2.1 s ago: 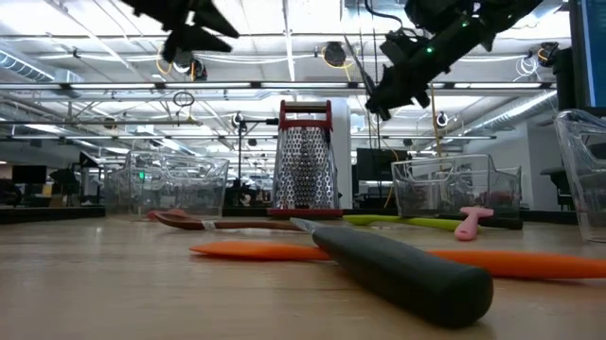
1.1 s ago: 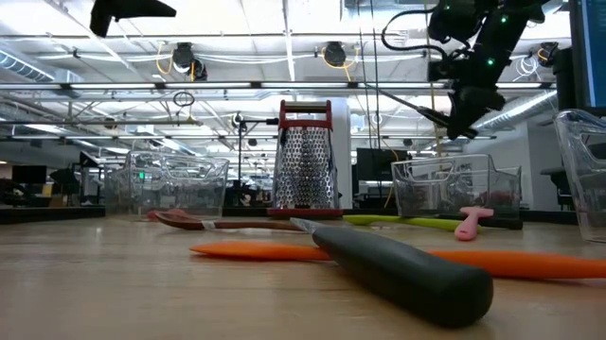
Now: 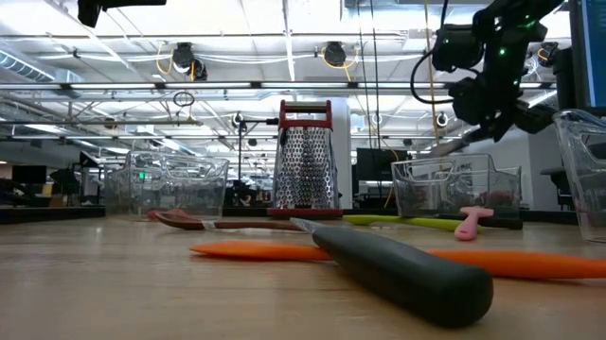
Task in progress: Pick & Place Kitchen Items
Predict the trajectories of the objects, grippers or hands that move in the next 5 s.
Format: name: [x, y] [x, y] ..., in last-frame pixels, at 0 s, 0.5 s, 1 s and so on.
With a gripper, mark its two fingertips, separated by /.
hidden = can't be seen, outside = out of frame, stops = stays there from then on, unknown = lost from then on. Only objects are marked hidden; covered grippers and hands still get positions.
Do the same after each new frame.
slim black-handled knife: [454, 145] [454, 161] [453, 174] [453, 178] [453, 184] [452, 197] [452, 201] [453, 205] stops
robot's left gripper: outside outside [167, 0]/outside [167, 3]/outside [167, 3]/outside [166, 3]/outside [166, 3]/outside [166, 3]/outside [167, 4]/outside [171, 6]/outside [187, 11]/outside
robot's right gripper: [495, 136]/[488, 132] [490, 156]/[482, 152] [491, 171]/[484, 168] [493, 180]/[485, 178] [494, 186]/[486, 184] [491, 196]/[483, 193] [489, 194]/[481, 191] [492, 195]/[479, 190] [482, 168]/[466, 160] [465, 134]/[454, 122] [452, 108]/[446, 104]

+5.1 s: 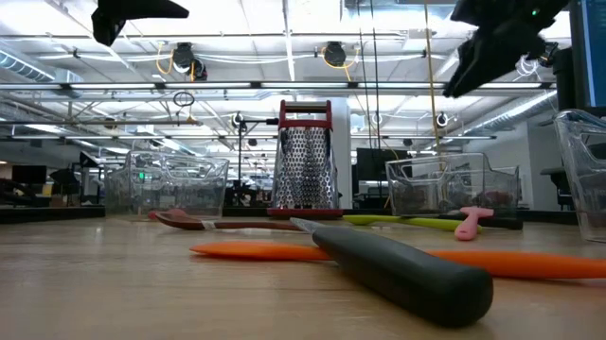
robot's left gripper: [190, 11]/outside [195, 16]/outside [197, 11]/outside outside outside outside [357, 4]/outside [335, 103]/[387, 70] [315, 167]/[371, 137] [340, 228]/[400, 194] [328, 306]/[394, 275]
robot's right gripper: [452, 97]/[446, 96] [477, 38]/[469, 52] [492, 34]/[479, 56] [497, 29]/[483, 53] [505, 25]/[490, 49] [505, 27]/[490, 51] [505, 27]/[490, 50] [505, 25]/[489, 48] stops

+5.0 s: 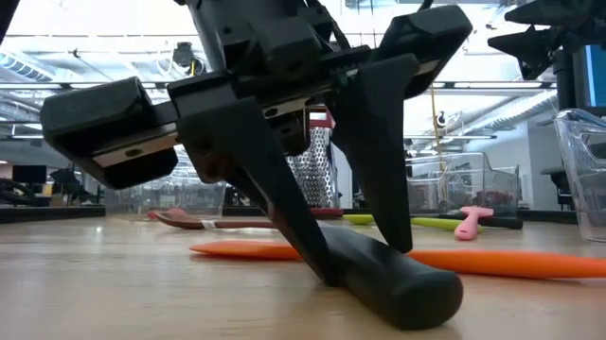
knife with thick dark gray handle: [382, 270] [382, 270] [387, 271] [369, 280] [351, 287] [358, 288] [346, 289] [316, 291] stops
robot's left gripper: [328, 306]/[394, 275] [276, 326]/[320, 312] [266, 334]/[296, 324] outside/[277, 337] outside/[279, 328] outside/[319, 316] outside/[314, 316] outside outside outside outside/[271, 331]

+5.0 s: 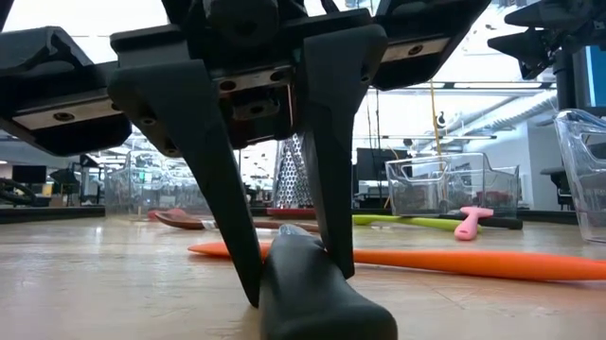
knife with thick dark gray handle: [317, 288] [274, 164] [265, 3] hidden hidden hidden hidden hidden hidden [430, 7] [431, 11]
robot's left gripper: outside/[271, 331] [258, 174]/[291, 164] [395, 9]/outside outside outside [439, 8]/outside [440, 7]/outside [444, 1]/outside [443, 5]/outside [442, 9]/outside [438, 18]/outside
robot's right gripper: [505, 24]/[489, 46] [504, 24]/[489, 46] [498, 9]/[483, 35] outside/[487, 17] outside/[465, 17] [467, 6]/[444, 43] outside/[436, 46] outside/[418, 47] [436, 5]/[420, 43] [431, 18]/[425, 32] [429, 20]/[424, 34]

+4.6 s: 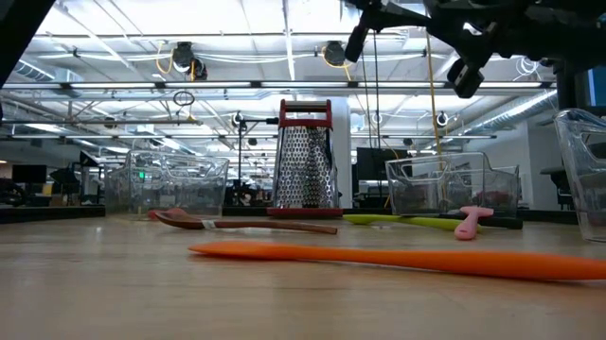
knife with thick dark gray handle: [431, 8] [431, 12] [425, 25] [416, 46] [427, 79] [443, 114] [455, 145] [453, 161] [450, 173] [446, 179] [442, 178]
clear plastic bin: [452, 186] [452, 186] [452, 186] [452, 186] [452, 186] [452, 186] [452, 186] [452, 186] [452, 186] [447, 185] [440, 184]
robot's left gripper: [441, 12]/outside [436, 23]/outside [378, 30]/outside [331, 56]/[346, 40] [324, 66]/[338, 50] [273, 64]/[283, 45] [257, 75]/[267, 56] [259, 72]/[268, 53] [258, 73]/[268, 54] stops
robot's right gripper: [431, 19]/[425, 33] [428, 21]/[423, 35] [417, 40]/[414, 51] [412, 76]/[412, 83] [434, 96]/[436, 97] [464, 136]/[462, 133] [487, 151]/[481, 147] [481, 160]/[473, 157] [474, 176]/[466, 174] [476, 179]/[468, 176] [470, 183]/[462, 181]

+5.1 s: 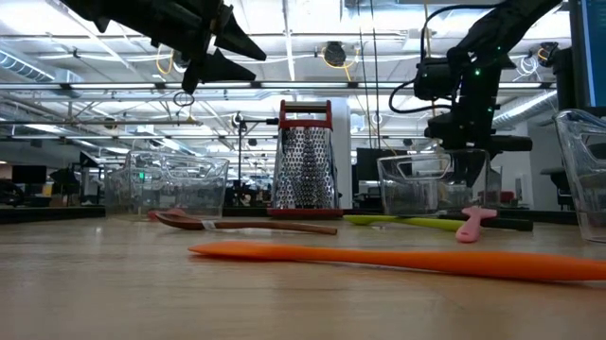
knife with thick dark gray handle: [441, 178] [442, 185] [442, 202] stops
robot's left gripper: [257, 76]/[267, 58] [256, 80]/[265, 62] [255, 80]/[265, 62] [255, 80]/[265, 62] [257, 79]/[266, 57] [257, 75]/[267, 48] [254, 73]/[266, 42] [256, 95]/[275, 67] [227, 123]/[263, 108] [231, 178]/[265, 164] [238, 202]/[267, 189]
robot's right gripper: [466, 183]/[459, 181] [465, 192]/[458, 189] [463, 191]/[455, 187] [458, 181]/[448, 174] [434, 138]/[434, 138] [423, 82]/[423, 82] [434, 55]/[434, 55] [433, 51]/[433, 51] [435, 47]/[435, 47] [434, 46]/[434, 46] [440, 47]/[440, 47]

